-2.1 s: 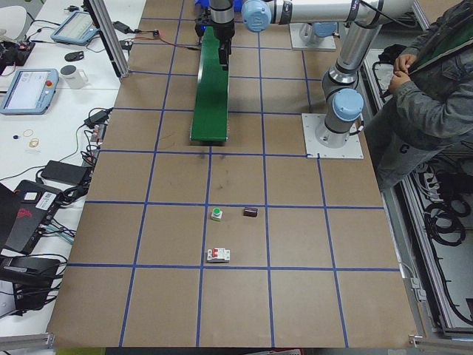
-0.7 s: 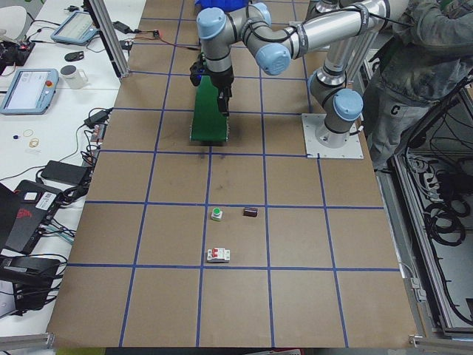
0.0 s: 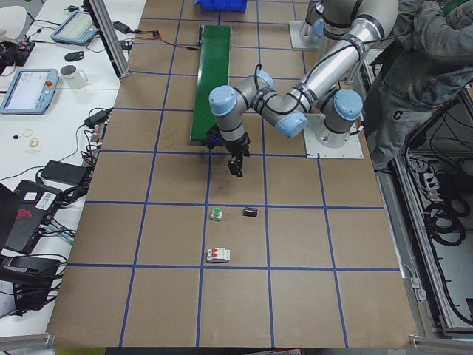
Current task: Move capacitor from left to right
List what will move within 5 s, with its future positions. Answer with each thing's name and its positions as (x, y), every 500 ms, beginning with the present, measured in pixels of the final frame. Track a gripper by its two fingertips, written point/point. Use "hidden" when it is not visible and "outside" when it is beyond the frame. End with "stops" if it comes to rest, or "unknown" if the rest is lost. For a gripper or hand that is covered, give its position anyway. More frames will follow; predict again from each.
dark brown cylindrical capacitor: (251, 212) (251, 212) (251, 212) (251, 212) (251, 212) (251, 212) (251, 212) (251, 212) (250, 211) (246, 208) (236, 183)
robot's left gripper: (241, 177)/(247, 158) (244, 200)/(250, 181) (245, 210)/(250, 190) (247, 212)/(250, 192) (249, 220)/(251, 199) (252, 218)/(254, 199) (252, 217)/(254, 200) (252, 217)/(255, 202) (254, 214)/(255, 206) (253, 213)/(255, 205) (237, 185)/(238, 178)

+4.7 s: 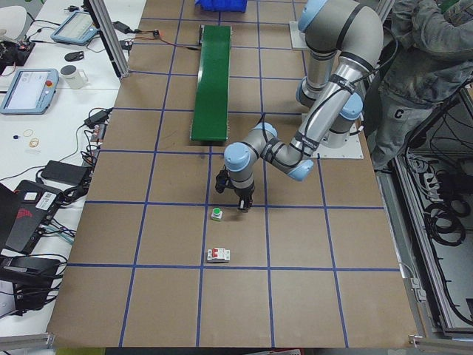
dark brown cylindrical capacitor: (245, 206) (231, 168) (221, 137) (219, 126) (218, 115) (216, 115) (214, 117) (211, 120) (216, 121) stops
robot's left gripper: (249, 208)/(250, 201) (230, 168)/(231, 161) (221, 140)/(223, 135) (223, 117)/(225, 111) (222, 113)/(222, 107) (215, 116)/(215, 109) (210, 115)/(211, 109) (213, 123)/(213, 117) (219, 125)/(219, 119) (225, 125)/(226, 119) (220, 126)/(220, 120)

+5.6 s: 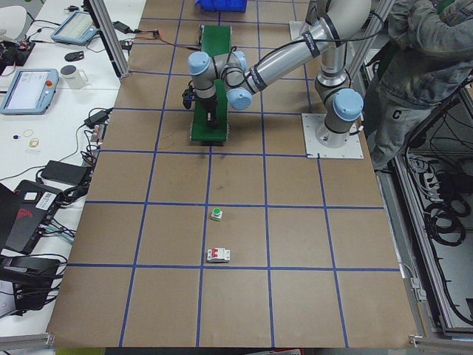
dark brown cylindrical capacitor: (212, 124) (212, 125) (213, 121) (214, 112) (214, 106) (214, 100) (214, 94) (215, 89) (215, 84) (215, 80) (216, 76)
robot's left gripper: (215, 127)/(215, 121) (209, 125)/(210, 110) (201, 116)/(203, 101) (200, 114)/(202, 99) (200, 114)/(202, 99) (200, 115)/(201, 99) (200, 113)/(200, 98) (208, 87)/(209, 72) (217, 82)/(219, 67) (222, 78)/(224, 64) (224, 77)/(225, 62)
robot's right gripper: outside outside outside outside (223, 1)/outside (224, 10)/outside (224, 16)/(225, 8) (223, 20)/(225, 12) (221, 25)/(222, 17) (219, 29)/(220, 21) (218, 30)/(220, 22)

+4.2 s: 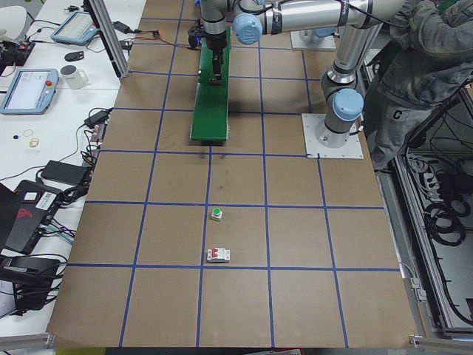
dark brown cylindrical capacitor: (215, 82) (215, 78) (216, 74) (216, 70) (216, 66) (217, 62) (217, 58) (217, 54) (218, 51) (218, 49) hidden
robot's right gripper: (220, 27)/(221, 19) (218, 30)/(220, 22) (218, 30)/(220, 22) (216, 33)/(218, 25) (213, 37)/(215, 30) (214, 37)/(215, 30) (217, 40)/(219, 32) (219, 43)/(220, 35) (219, 44)/(221, 36) (219, 45)/(220, 38) (220, 47)/(220, 42)

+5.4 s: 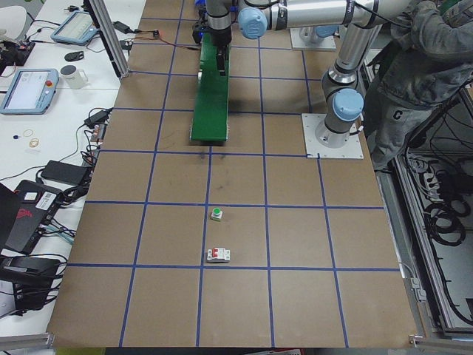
robot's right gripper: (220, 46)/(220, 43) (219, 29)/(219, 26) (220, 7)/(220, 4) outside outside outside outside outside outside outside outside

